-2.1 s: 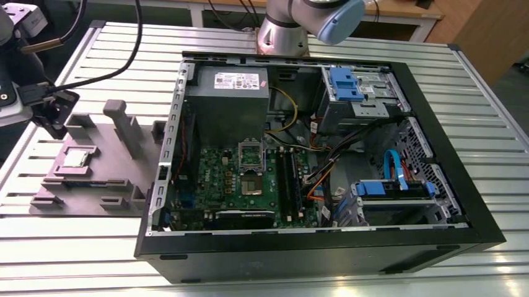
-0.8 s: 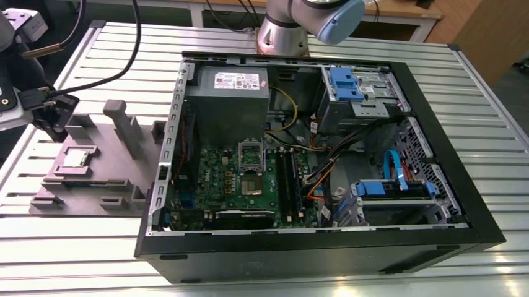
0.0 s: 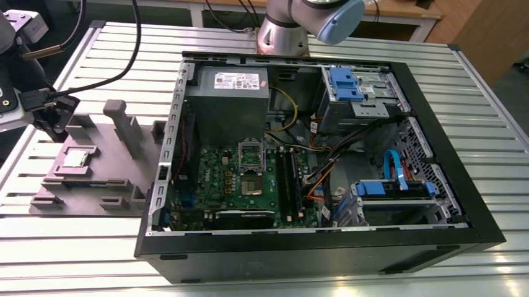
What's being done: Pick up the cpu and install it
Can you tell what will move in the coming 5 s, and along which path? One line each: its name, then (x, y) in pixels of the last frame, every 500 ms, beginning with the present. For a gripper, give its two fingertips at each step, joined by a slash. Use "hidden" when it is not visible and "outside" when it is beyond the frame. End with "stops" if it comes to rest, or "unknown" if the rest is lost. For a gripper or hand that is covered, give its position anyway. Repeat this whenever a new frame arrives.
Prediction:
gripper: (64, 146)/(64, 146) (64, 146)/(64, 146) (64, 146)/(64, 146) (66, 149)/(66, 149) (66, 150)/(66, 150) (68, 152)/(68, 152) (68, 153)/(68, 153) (68, 153)/(68, 153) (70, 153)/(67, 153) (76, 153)/(61, 153) (80, 153)/(55, 152)

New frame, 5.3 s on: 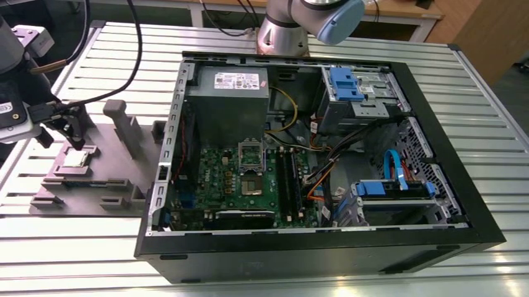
gripper: (82, 153)/(53, 151) (83, 154)/(54, 153) (83, 155)/(54, 153) (83, 155)/(54, 153) (83, 155)/(55, 153) (85, 157)/(57, 156) (86, 158)/(58, 157) (86, 158)/(58, 157) (86, 158)/(58, 157) (87, 159)/(59, 157) (89, 162)/(61, 160)

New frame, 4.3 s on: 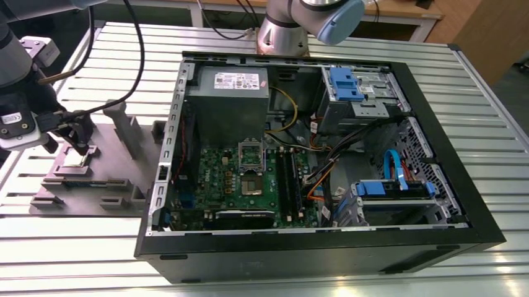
gripper: (86, 158)/(58, 157) (88, 161)/(60, 159) (89, 162)/(62, 161) (90, 163)/(62, 162) stops

